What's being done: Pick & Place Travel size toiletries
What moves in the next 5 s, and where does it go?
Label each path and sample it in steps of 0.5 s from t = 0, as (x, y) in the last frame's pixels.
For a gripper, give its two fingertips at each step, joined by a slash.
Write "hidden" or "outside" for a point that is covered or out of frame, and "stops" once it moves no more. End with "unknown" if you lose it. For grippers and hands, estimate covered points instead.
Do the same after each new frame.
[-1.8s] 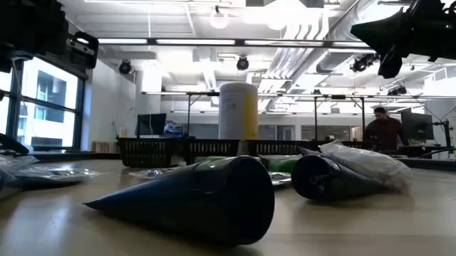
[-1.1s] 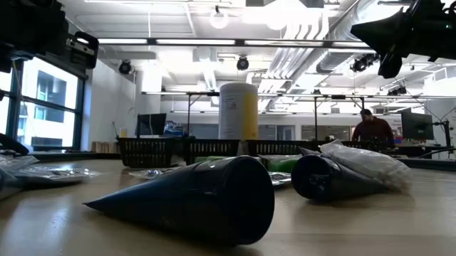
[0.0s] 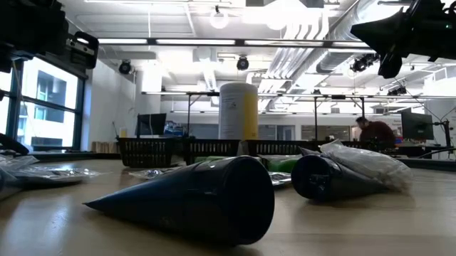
robot's left gripper: (60, 17)/(60, 17) (60, 17)/(60, 17) (60, 17)/(60, 17) (60, 17)/(60, 17) (60, 17)/(60, 17) (60, 17)/(60, 17) (60, 17)/(60, 17) (60, 17)/(60, 17) (60, 17)/(60, 17) (66, 20)/(66, 20) (97, 47)/(97, 47)

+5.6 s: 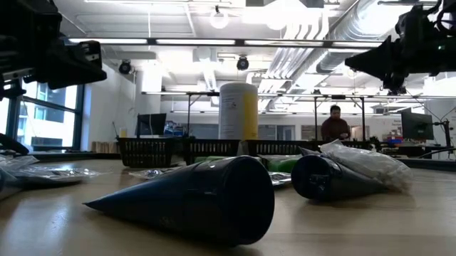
robot's left gripper: (102, 78)/(102, 79) (105, 80)/(105, 80) (112, 83)/(112, 83) (115, 85)/(115, 85) stops
robot's right gripper: (347, 63)/(347, 63) (348, 78)/(348, 78) (352, 70)/(351, 70) (354, 62)/(353, 62) (355, 59)/(354, 60) (353, 50)/(353, 50) (344, 59)/(344, 59) (334, 58)/(334, 58) (325, 76)/(325, 76) (339, 90)/(339, 90) (349, 86)/(349, 86)

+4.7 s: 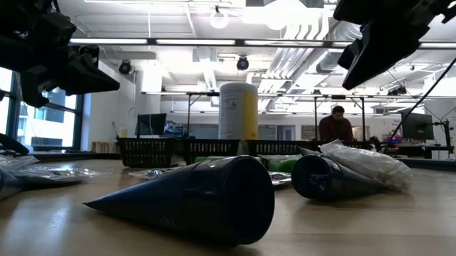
clear bag of white cotton pads: (368, 166) (368, 166) (368, 166) (368, 166) (370, 167) (375, 169) (380, 170) (382, 172) (381, 173) (368, 156) (339, 117)
robot's left gripper: (116, 88)/(116, 88) (116, 88)/(116, 88) (117, 88)/(116, 88) (117, 88)/(117, 88) (115, 92)/(115, 92) (115, 92)/(115, 92) (114, 94)/(114, 94) (113, 96)/(113, 96) stops
robot's right gripper: (344, 87)/(344, 87) (354, 85)/(354, 85) (336, 98)/(336, 98) (343, 124)/(342, 129) (337, 121)/(339, 134) (327, 144)/(341, 159) (326, 157)/(341, 170) (330, 161)/(339, 172) (338, 167)/(338, 168) (329, 139)/(329, 139) (314, 71)/(314, 71)

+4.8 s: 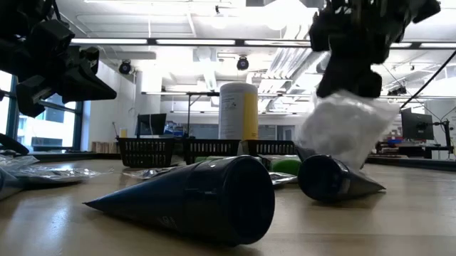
clear bag of white cotton pads: (343, 131) (332, 96) (320, 81) (309, 79) (315, 94) (325, 112) (330, 124) (335, 136) (336, 134) stops
robot's right gripper: (317, 93)/(317, 93) (311, 52)/(312, 52) (307, 51)/(307, 51) (298, 51)/(298, 51) (307, 70)/(307, 70) (322, 92)/(322, 92) (324, 112)/(324, 112) (323, 119)/(324, 119) (319, 102)/(327, 103) (304, 52)/(307, 56) (309, 34)/(309, 35)

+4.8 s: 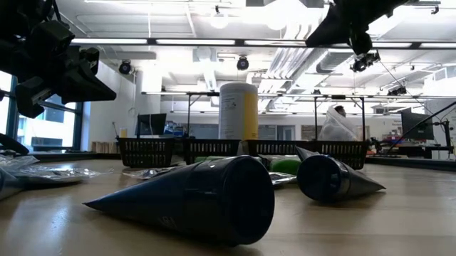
dark tube with blue cap: (317, 162) (317, 162) (317, 162) (317, 162) (317, 162) (317, 162) (317, 162) (316, 163) (316, 164) (309, 147) (299, 118)
clear packet with dark contents: (208, 176) (208, 176) (208, 176) (208, 176) (208, 176) (208, 176) (208, 176) (208, 176) (208, 176) (199, 175) (183, 174)
robot's right gripper: (306, 42)/(306, 43) (316, 22)/(316, 22) (311, 34)/(311, 34) (296, 44)/(296, 44) (301, 43)/(294, 55) (309, 55)/(296, 67) (325, 120)/(305, 124) (329, 155)/(308, 152) (330, 175)/(307, 170) (325, 174)/(308, 171) (319, 170)/(313, 169)

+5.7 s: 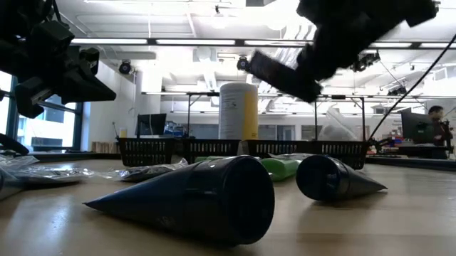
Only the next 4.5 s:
clear bag of white cotton pads: (338, 132) (338, 132) (338, 132) (337, 133) (332, 137) (324, 139) (323, 140) (315, 145) stops
dark tube with blue cap: (284, 78) (268, 74) (269, 95) (271, 113) (270, 127) (267, 128) hidden hidden hidden hidden
robot's right gripper: (280, 80)/(279, 83) (266, 78)/(268, 80) (266, 100)/(269, 102) (270, 114)/(273, 115) (267, 128)/(270, 128) (265, 132)/(269, 133) (265, 130)/(272, 131) (258, 81)/(261, 83) (277, 29)/(278, 33) (311, 44)/(310, 48)

